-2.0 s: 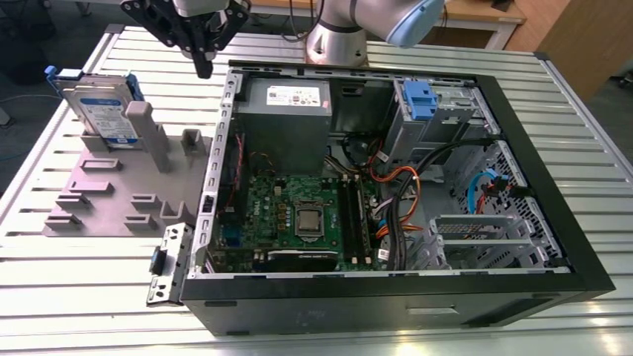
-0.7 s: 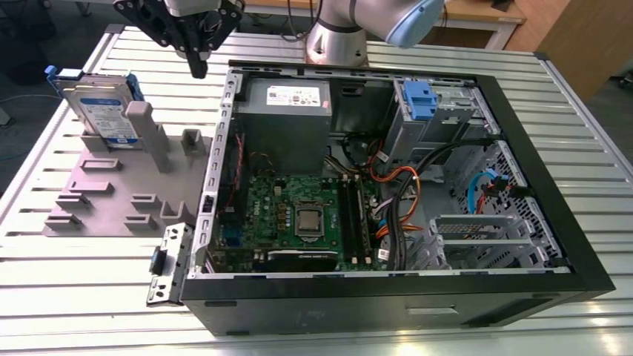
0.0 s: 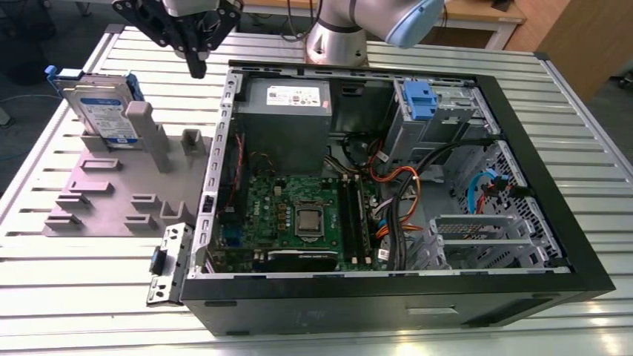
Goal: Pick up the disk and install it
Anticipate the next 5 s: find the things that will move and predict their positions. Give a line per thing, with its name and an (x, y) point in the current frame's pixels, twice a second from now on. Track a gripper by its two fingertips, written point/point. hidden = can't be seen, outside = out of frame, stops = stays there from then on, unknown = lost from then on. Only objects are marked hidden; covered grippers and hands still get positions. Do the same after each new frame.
gripper: (202, 74)/(201, 74) (200, 74)/(200, 74) (199, 74)/(199, 74) (198, 74)/(197, 74) (196, 75)/(196, 74) (196, 75)/(195, 74) (196, 75)/(195, 75) (194, 74)/(193, 74) (192, 71)/(191, 71) (183, 66)/(183, 66) (171, 63)/(171, 63)

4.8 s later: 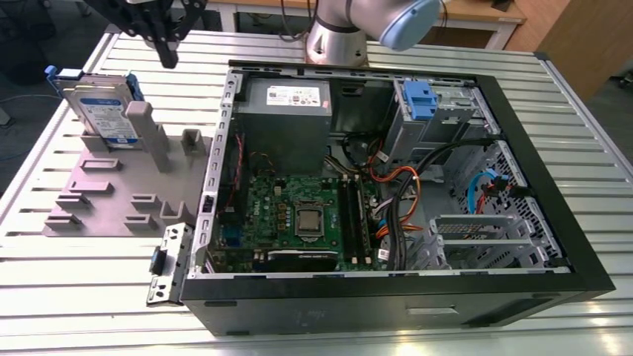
gripper: (174, 65)/(173, 65) (170, 62)/(170, 62) (157, 62)/(156, 62) (154, 62)/(154, 62) (153, 62)/(153, 62) (150, 62)/(149, 62) (150, 62)/(149, 62) (150, 62)/(149, 62) (149, 62)/(149, 62) (143, 60)/(143, 60) (135, 60)/(134, 60)

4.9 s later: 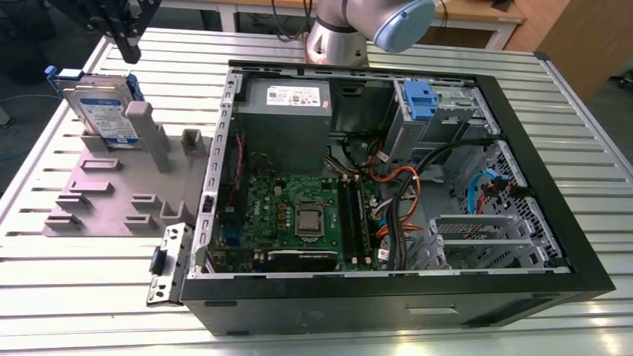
gripper: (136, 60)/(136, 60) (130, 60)/(130, 60) (129, 60)/(129, 60) (129, 60)/(128, 60) (127, 60)/(127, 60) (126, 60)/(125, 60) (125, 60)/(124, 60) (125, 60)/(124, 60) (125, 60)/(124, 60) (118, 60)/(118, 60) (106, 58)/(106, 58)

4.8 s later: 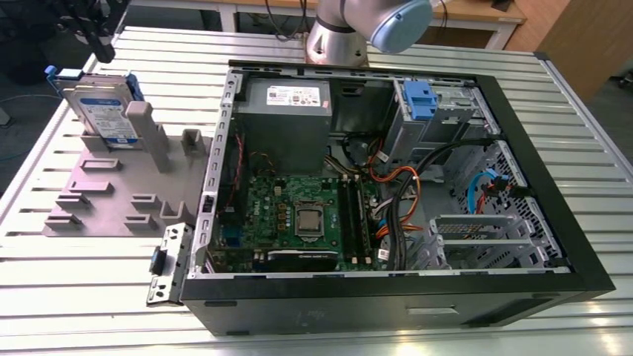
gripper: (110, 59)/(110, 59) (98, 57)/(97, 57) (82, 58)/(82, 58) (67, 60)/(67, 60) (61, 61)/(61, 61) stops

